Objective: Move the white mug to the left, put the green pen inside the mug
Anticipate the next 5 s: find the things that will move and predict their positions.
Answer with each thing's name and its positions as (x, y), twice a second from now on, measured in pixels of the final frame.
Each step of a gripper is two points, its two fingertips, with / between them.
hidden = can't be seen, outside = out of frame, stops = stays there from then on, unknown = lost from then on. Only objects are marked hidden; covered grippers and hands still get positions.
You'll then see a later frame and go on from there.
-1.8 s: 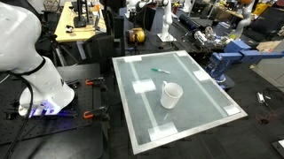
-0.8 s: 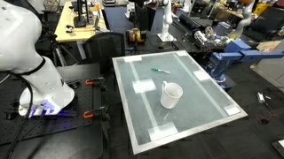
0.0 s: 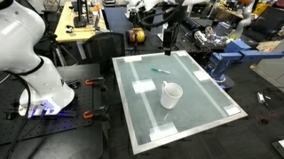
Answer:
white mug: (171, 95) (171, 95) (171, 95) (171, 95) (171, 95) (171, 95) (171, 95) (171, 95) (172, 95) (173, 93) (173, 88)
gripper: (169, 54)/(174, 43) (172, 60)/(178, 49) (171, 61)/(178, 51) (172, 69)/(181, 60) (173, 77)/(182, 69) (175, 85)/(184, 76) (174, 89)/(184, 81) (174, 92)/(183, 84) (176, 92)/(181, 88) (178, 89)/(180, 89) (178, 84)/(179, 83)

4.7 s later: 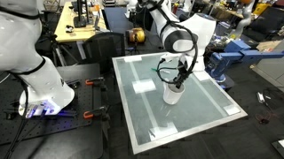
white mug: (173, 92) (174, 85) (176, 78) (177, 72) (176, 68) (175, 66) (174, 64) (172, 62) (170, 60) (168, 59) (168, 59)
gripper: (178, 88)/(179, 87) (179, 80)/(180, 79) (181, 72)/(181, 71) (180, 68)/(181, 67) (179, 64)/(179, 63) (178, 61)/(178, 61) (177, 59)/(177, 58) (174, 57)/(174, 56) (171, 55)/(171, 54) (169, 54)/(168, 53) (168, 54)/(168, 53)

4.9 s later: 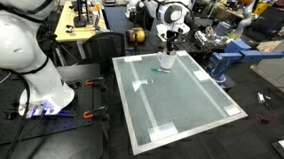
gripper: (168, 54)/(168, 53) (168, 54)/(168, 53) (169, 53)/(168, 52) (171, 52)/(169, 49) (173, 48)/(170, 42) (171, 43)/(170, 37) (168, 38)/(169, 32) (165, 41)/(167, 34) (159, 48)/(162, 41) stops

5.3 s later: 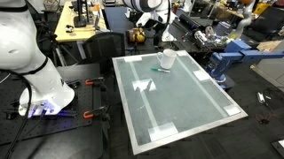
gripper: (157, 49)/(160, 42) (155, 52)/(158, 44) (153, 57)/(157, 49) (153, 60)/(157, 51) (152, 65)/(156, 56) (152, 70)/(156, 61) (153, 73)/(156, 64) (155, 75)/(158, 66) (158, 75)/(160, 67) (159, 74)/(161, 68) (161, 73)/(161, 71)

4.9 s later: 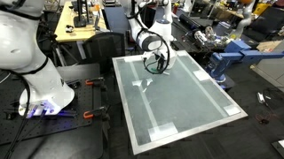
green pen: (160, 72) (160, 71) (160, 68) (161, 65) (159, 61) (157, 58) (156, 55) (156, 53) (160, 51) (166, 49) (169, 48)
gripper: (161, 73)/(161, 71) (161, 72)/(161, 71) (162, 69)/(162, 68) (161, 67)/(162, 65) (160, 61)/(160, 60) (157, 56)/(157, 55) (156, 56)/(156, 55) (156, 54)/(156, 53) (162, 51)/(162, 50) (165, 43)/(164, 41) (164, 42)/(163, 41)

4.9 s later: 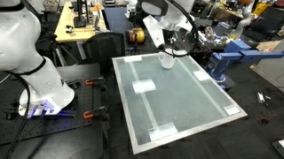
gripper: (164, 42)/(163, 40) (163, 41)/(162, 39) (162, 35)/(161, 33) (163, 36)/(161, 35) (167, 36)/(165, 34) (172, 34)/(171, 33) (176, 36)/(174, 35) (175, 38)/(173, 37) (177, 37)/(175, 36) (177, 38)/(175, 37) (175, 42)/(173, 41)

